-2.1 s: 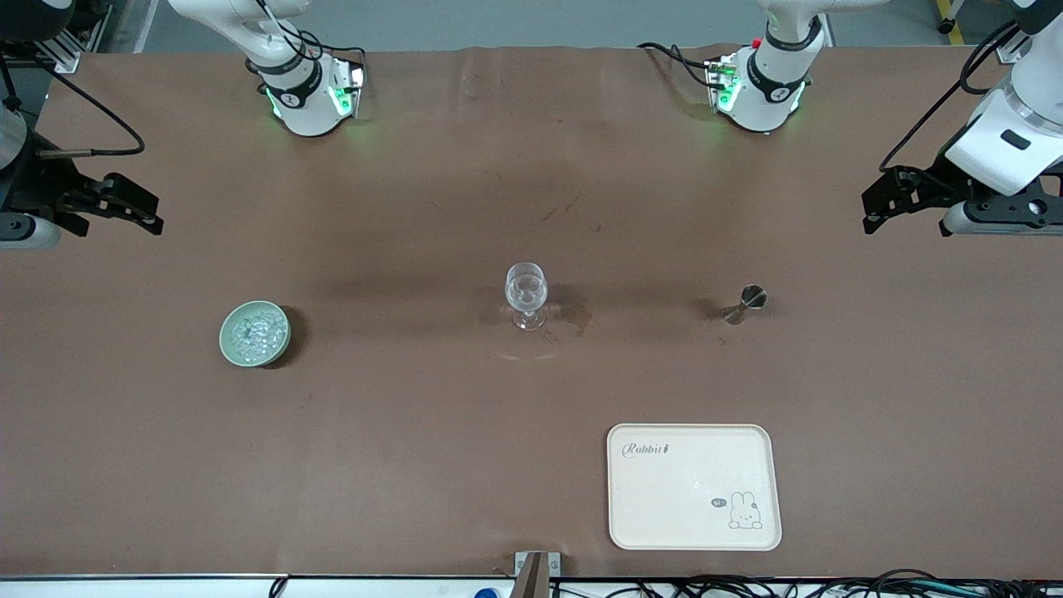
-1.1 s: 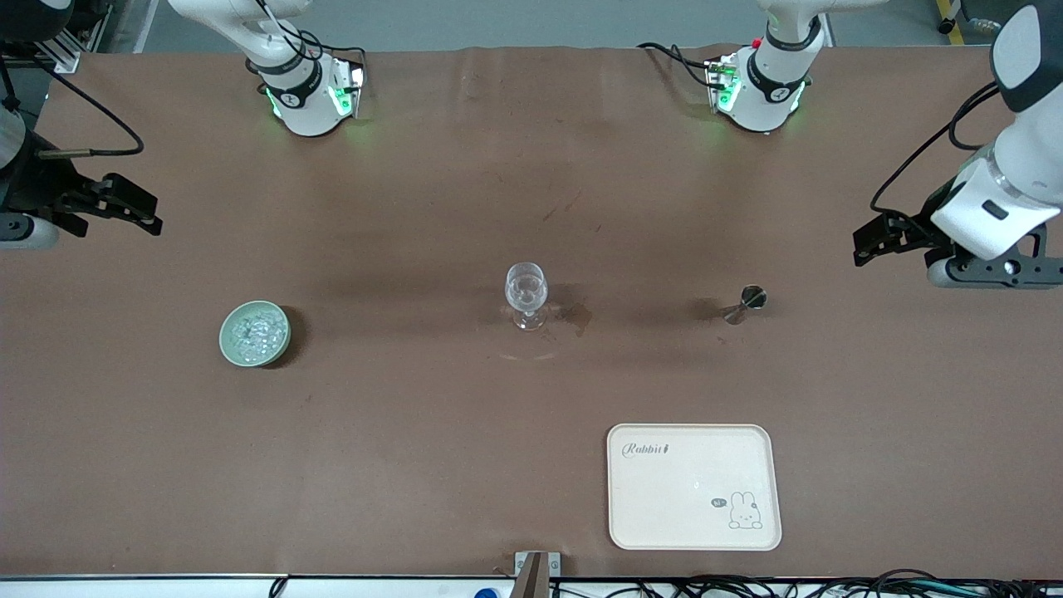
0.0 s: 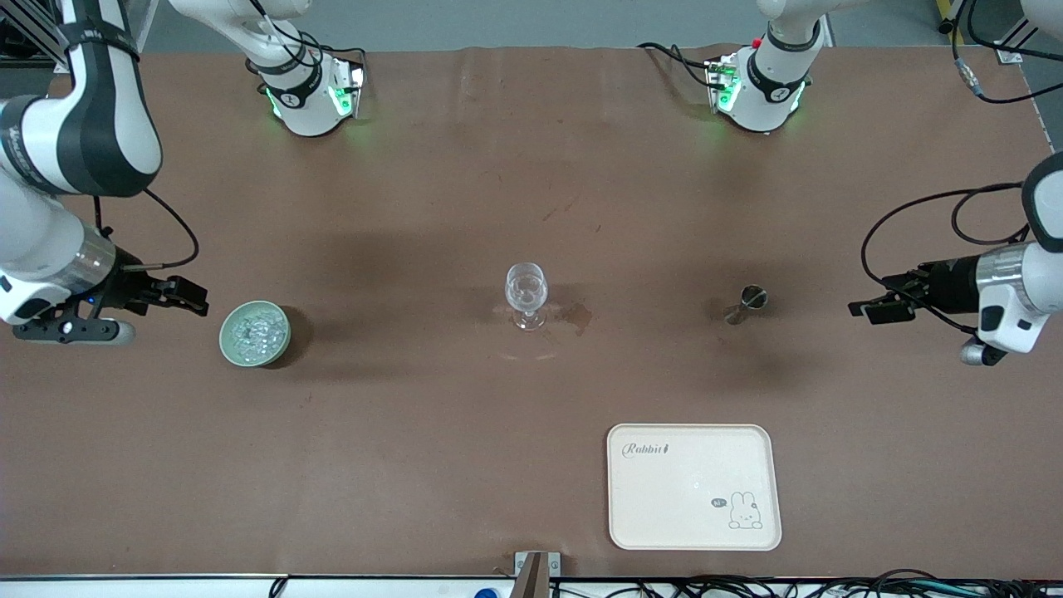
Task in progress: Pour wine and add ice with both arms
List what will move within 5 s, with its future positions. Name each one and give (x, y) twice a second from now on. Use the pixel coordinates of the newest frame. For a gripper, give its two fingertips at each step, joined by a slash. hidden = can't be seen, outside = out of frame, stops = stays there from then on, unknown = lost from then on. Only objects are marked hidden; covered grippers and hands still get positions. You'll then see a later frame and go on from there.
clear ice cube: (269, 327) (269, 327) (269, 327) (269, 327) (269, 327) (269, 327) (269, 327) (265, 330) (261, 334) (244, 335) (204, 333)
robot's left gripper: (851, 309)/(882, 285) (834, 326)/(845, 291) (797, 334)/(801, 297) (779, 329)/(782, 293) (761, 326)/(763, 293) (749, 325)/(750, 294) (744, 323)/(746, 296) (736, 321)/(738, 296) (734, 317)/(735, 301) (733, 314)/(734, 304) (725, 316)/(726, 307)
robot's right gripper: (147, 309)/(203, 310) (169, 327)/(220, 327) (196, 330)/(243, 329) (210, 338)/(255, 338) (225, 335)/(266, 334) (238, 326)/(275, 325) (243, 329)/(269, 328) (243, 334)/(262, 333) (246, 334)/(258, 334) (229, 341)/(242, 341) (183, 340)/(197, 340)

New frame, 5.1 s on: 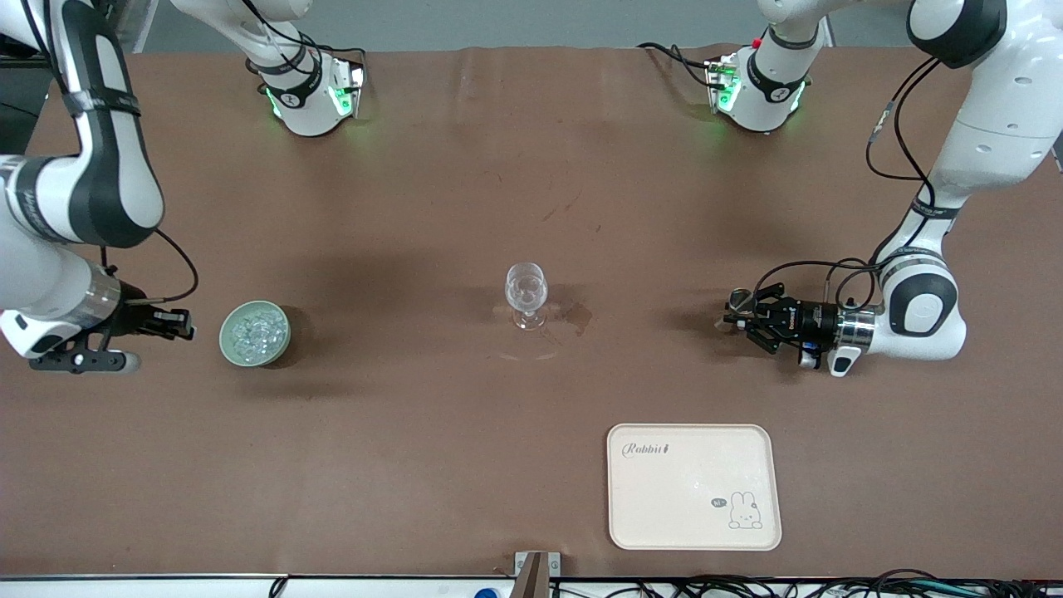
steel jigger: (733, 311) (707, 308) (653, 307) (607, 298) (566, 287) (558, 279) (552, 275) (551, 275) (582, 306) (648, 370) (713, 434)
clear ice cube: (193, 332) (163, 305) (152, 269) (141, 249) (128, 234) (133, 228) (133, 228) (133, 228) (167, 232) (273, 246) (380, 260)
robot's left gripper: (723, 317)/(725, 307) (700, 316)/(702, 305) (645, 317)/(646, 305) (593, 314)/(594, 303) (568, 300)/(569, 289) (566, 295)/(567, 284) (559, 290)/(560, 279) (544, 283)/(546, 272) (587, 328)/(587, 316) (667, 416)/(663, 402) (715, 453)/(710, 441)
robot's right gripper: (174, 334)/(189, 334) (138, 304)/(155, 304) (133, 272)/(151, 272) (121, 239)/(140, 239) (106, 236)/(125, 236) (109, 230)/(128, 229) (109, 229)/(128, 228) (109, 228)/(128, 228) (112, 229)/(131, 228) (193, 243)/(211, 243) (360, 260)/(377, 261)

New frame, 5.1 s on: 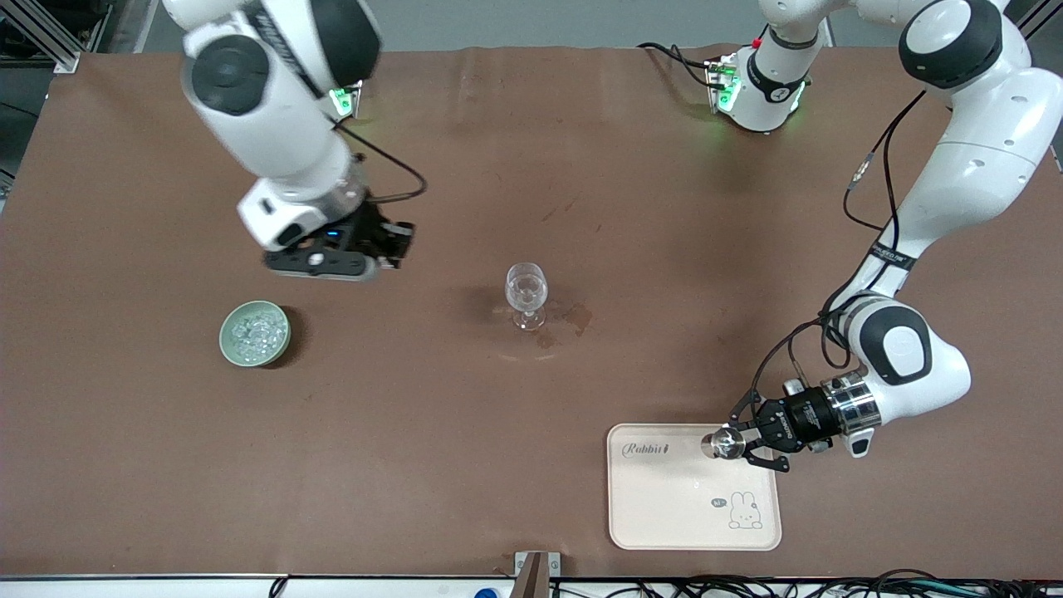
clear ice cube: (395, 262) hidden hidden hidden hidden hidden (527, 296) stops
robot's left gripper: (715, 455)/(710, 443) (716, 462)/(711, 450) (713, 459)/(708, 448) (714, 458)/(709, 447) (719, 462)/(711, 443) (749, 479)/(726, 432) (792, 436)/(789, 389) (836, 361)/(860, 321) (853, 288)/(914, 273) (882, 247)/(959, 242) (881, 210)/(957, 210)
robot's right gripper: (382, 261)/(398, 262) (486, 255)/(501, 257) (524, 271)/(539, 274) (522, 275)/(536, 277) (504, 271)/(549, 278) (387, 295)/(445, 308) (201, 299)/(262, 309) (110, 265)/(173, 273) (74, 239)/(141, 240) (51, 239)/(122, 233) (51, 234)/(121, 229)

